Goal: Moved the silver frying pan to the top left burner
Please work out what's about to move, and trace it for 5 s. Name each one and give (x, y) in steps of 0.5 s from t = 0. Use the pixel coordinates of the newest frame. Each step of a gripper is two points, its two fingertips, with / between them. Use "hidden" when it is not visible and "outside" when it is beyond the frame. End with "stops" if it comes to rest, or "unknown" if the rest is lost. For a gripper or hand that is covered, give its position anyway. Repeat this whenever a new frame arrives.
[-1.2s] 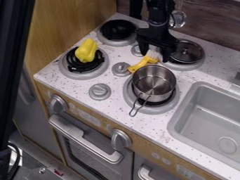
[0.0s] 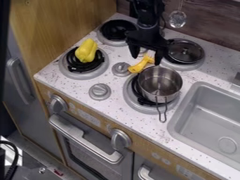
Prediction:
silver frying pan: (160, 85) (160, 85) (160, 85) (156, 84) (149, 82) (128, 57) (121, 39) (121, 32) (117, 32) (114, 36) (115, 38)
black robot gripper: (135, 58)/(157, 65) (146, 74)/(168, 81) (157, 89)/(180, 97) (163, 95)/(178, 101) (165, 95)/(168, 97) (142, 67)/(145, 69) (134, 46)/(137, 48) (133, 39)/(136, 41) (126, 40)/(133, 44) (115, 45)/(130, 53) (111, 47)/(129, 53)

